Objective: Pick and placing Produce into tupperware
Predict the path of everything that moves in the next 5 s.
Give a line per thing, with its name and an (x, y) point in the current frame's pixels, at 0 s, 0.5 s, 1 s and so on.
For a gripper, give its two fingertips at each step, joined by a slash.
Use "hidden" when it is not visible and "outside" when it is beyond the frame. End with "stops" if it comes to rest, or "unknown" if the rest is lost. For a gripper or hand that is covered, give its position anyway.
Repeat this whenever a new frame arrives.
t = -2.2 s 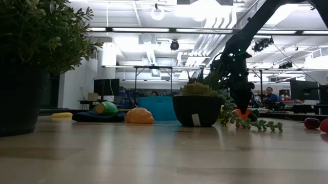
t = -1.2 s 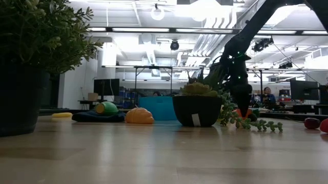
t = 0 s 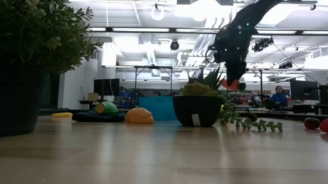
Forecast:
orange toy carrot: (233, 85) (234, 67) (237, 50) (241, 31) (247, 17) (253, 3) hidden hidden hidden hidden hidden
robot's right gripper: (229, 86)/(230, 87) (229, 68)/(231, 70) (231, 49)/(233, 52) (235, 29)/(237, 33) (244, 13)/(246, 18) outside/(248, 2) outside outside outside outside outside

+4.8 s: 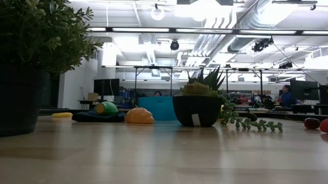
orange toy carrot: hidden hidden (206, 2) (197, 18) (187, 30) (175, 44) (172, 62) (170, 79) (168, 97) (167, 100) hidden
robot's right gripper: outside outside outside/(202, 4) (192, 17)/(194, 21) (182, 29)/(184, 33) (172, 44)/(174, 47) (168, 63)/(170, 66) (167, 82)/(169, 84) (167, 98)/(170, 99) (164, 102)/(167, 104) (164, 102)/(167, 104)

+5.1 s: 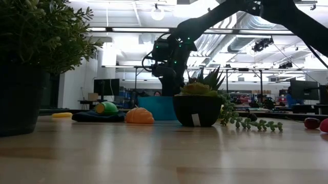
robot's right gripper: (163, 102)/(168, 104) (163, 102)/(168, 104) (164, 88)/(169, 91) (174, 76)/(179, 80) (183, 68)/(189, 72) (184, 69)/(194, 72) (197, 71)/(209, 72) (203, 73)/(215, 72) (208, 74)/(223, 72) (212, 75)/(228, 72) (213, 76)/(229, 73)

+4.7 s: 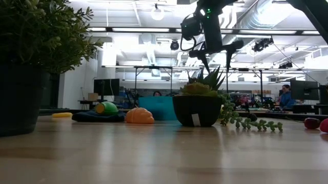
robot's right gripper: (211, 75)/(228, 72) (215, 75)/(231, 73) (223, 47)/(240, 48) (244, 48)/(264, 49) (227, 75)/(247, 79) (217, 90)/(235, 93) (214, 97)/(232, 100) (214, 98)/(231, 101) (211, 106)/(228, 109) (215, 109)/(233, 110) (215, 110)/(232, 112)

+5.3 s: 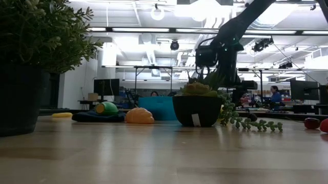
yellow toy pineapple: (219, 112) (219, 112) (219, 112) (219, 112) (219, 112) (219, 112) (218, 111) (217, 110) (217, 105) (218, 95) (219, 82)
robot's right gripper: (215, 111)/(232, 113) (213, 112)/(230, 114) (213, 112)/(230, 114) (213, 112)/(229, 114) (214, 112)/(229, 114) (214, 112)/(229, 114) (215, 112)/(228, 114) (215, 112)/(227, 113) (214, 105)/(227, 107) (213, 94)/(225, 97) (213, 80)/(225, 84)

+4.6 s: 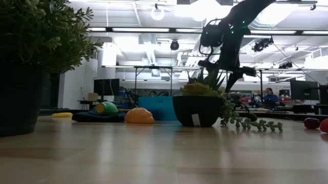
yellow toy pineapple: (218, 93) (219, 79) (216, 59) (209, 30) hidden hidden hidden hidden (183, 6) (175, 20) (170, 37)
robot's right gripper: (213, 91)/(225, 94) (213, 77)/(225, 81) (212, 57)/(222, 63) (204, 24)/(211, 34) (202, 4)/(206, 16) outside outside outside outside/(182, 12) (172, 18)/(176, 27) (168, 31)/(173, 39)

